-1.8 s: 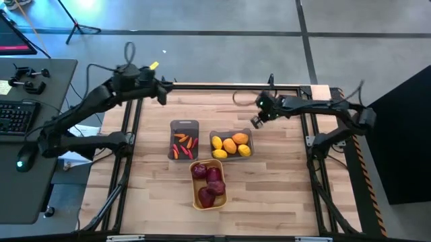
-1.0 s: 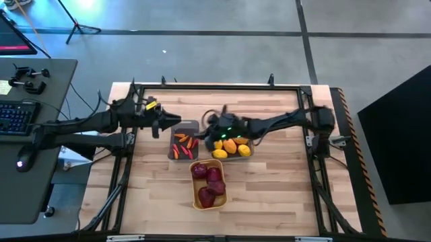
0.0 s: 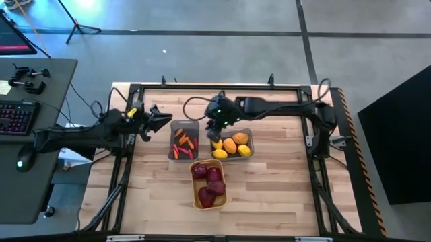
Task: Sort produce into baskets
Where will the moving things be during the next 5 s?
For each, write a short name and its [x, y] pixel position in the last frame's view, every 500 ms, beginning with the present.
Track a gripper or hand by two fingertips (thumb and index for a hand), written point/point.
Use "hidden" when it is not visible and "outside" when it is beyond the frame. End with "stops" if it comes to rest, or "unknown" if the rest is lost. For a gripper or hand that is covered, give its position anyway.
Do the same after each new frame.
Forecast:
robot's left gripper: [173, 116]/[172, 118] [173, 124]/[173, 124] [171, 128]/[171, 128] [169, 129]/[169, 129] [170, 131]/[170, 131] [170, 131]/[170, 131] [170, 131]/[170, 131] [170, 131]/[170, 131] [170, 131]/[170, 131] [167, 128]/[167, 128] [167, 129]/[167, 129]
robot's right gripper: [205, 129]/[207, 125] [224, 119]/[224, 119] [241, 132]/[241, 132] [263, 135]/[263, 135] [273, 135]/[273, 135] [275, 143]/[275, 143] [272, 145]/[272, 145] [269, 144]/[269, 144] [272, 143]/[272, 143] stops

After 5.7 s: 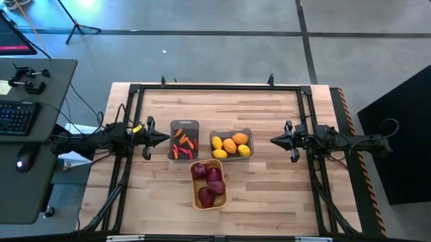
human hand: outside outside outside [11, 167]/[21, 168] [12, 163]/[21, 160] [13, 159]/[22, 151] [13, 157]/[22, 148] stops

